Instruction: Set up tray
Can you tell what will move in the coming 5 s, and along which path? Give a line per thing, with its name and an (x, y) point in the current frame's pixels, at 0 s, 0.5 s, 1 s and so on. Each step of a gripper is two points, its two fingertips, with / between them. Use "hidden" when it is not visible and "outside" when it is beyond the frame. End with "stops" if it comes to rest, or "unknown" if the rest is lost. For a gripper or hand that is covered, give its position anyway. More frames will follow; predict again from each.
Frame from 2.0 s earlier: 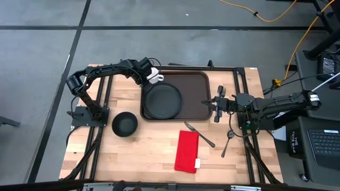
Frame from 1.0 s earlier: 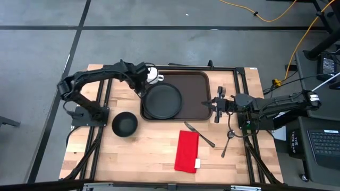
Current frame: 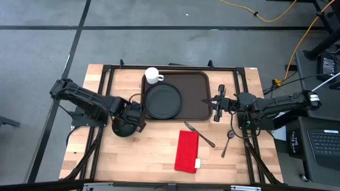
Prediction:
black bowl: (125, 124) (125, 124) (125, 124) (125, 124) (125, 124) (125, 124) (126, 123) (129, 121) (134, 111) (147, 98) (157, 92)
robot's left gripper: (133, 122)/(136, 123) (133, 128)/(135, 131) (138, 129)/(140, 132) (138, 130)/(140, 133) (137, 129)/(139, 131) (135, 128)/(138, 130) (135, 129)/(137, 132) (135, 131)/(135, 131) (136, 123)/(136, 123) (152, 112)/(152, 112) (157, 102)/(157, 103)

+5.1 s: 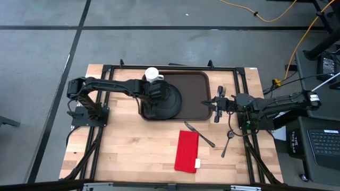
robot's left gripper: (158, 103)/(158, 103) (158, 106)/(158, 106) (158, 106)/(158, 106) (158, 106)/(158, 106) (159, 103)/(159, 106) (154, 102)/(154, 105) (151, 109)/(151, 109) (152, 112)/(152, 112) stops
robot's right gripper: (201, 102)/(201, 102) (201, 101)/(202, 101) (202, 101)/(202, 100) (202, 101)/(202, 100) (202, 101)/(202, 100) (202, 101)/(202, 100) (200, 104)/(200, 103) (198, 110)/(198, 109) (194, 136)/(194, 136) (192, 161)/(192, 161) (193, 167)/(194, 167)

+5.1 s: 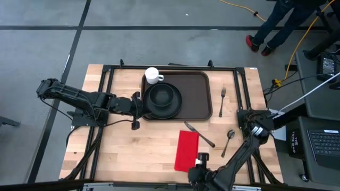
red napkin: (187, 151) (187, 151) (187, 151) (187, 151) (187, 151) (187, 151) (187, 151) (186, 150) (185, 149) (182, 148) (178, 149)
robot's right gripper: (193, 168)/(193, 167) (195, 173)/(195, 173) (194, 173)/(194, 170) (191, 177)/(191, 168) (191, 176)/(190, 167) (192, 171)/(193, 163) (192, 170)/(192, 163) (190, 166)/(190, 165) (191, 165)/(191, 164) (188, 163)/(188, 162) (186, 156)/(186, 155)

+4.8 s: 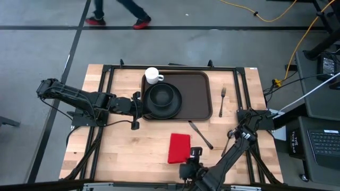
red napkin: (180, 149) (177, 149) (175, 137) (186, 124) (200, 110) (202, 99) (199, 84) (198, 80) (195, 82) (192, 85) (192, 87)
robot's right gripper: (187, 159)/(187, 158) (184, 150)/(184, 149) (185, 140)/(185, 139) (195, 127)/(195, 127) (211, 106)/(211, 106) (210, 95)/(211, 94) (206, 81)/(206, 80) (201, 74)/(201, 74) (197, 78)/(197, 77) (196, 85)/(196, 85) (198, 89)/(197, 88)

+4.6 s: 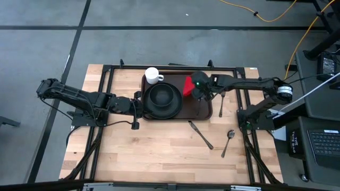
robot's left gripper: (153, 112)/(153, 112) (153, 112)/(153, 112) (153, 112)/(153, 112) (153, 112)/(153, 112) (153, 112)/(153, 112) (153, 112)/(153, 112) (153, 112)/(153, 112) (153, 112)/(153, 112) (151, 111)/(151, 111) (146, 104)/(146, 104) (145, 101)/(145, 101)
robot's right gripper: (196, 87)/(195, 86) (197, 89)/(197, 89) (197, 93)/(196, 93) (198, 94)/(197, 92) (199, 100)/(198, 98) (199, 102)/(198, 99) (202, 102)/(201, 100) (201, 98)/(201, 96) (204, 95)/(204, 95) (213, 99)/(213, 98) (215, 97)/(216, 97)

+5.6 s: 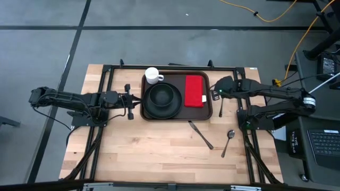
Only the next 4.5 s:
robot's right gripper: (221, 92)/(222, 91) (223, 90)/(224, 90) (221, 90)/(226, 90) (221, 98)/(226, 98) (220, 98)/(225, 99) (221, 99)/(225, 99) (221, 99)/(226, 99) (221, 99)/(224, 99) stops

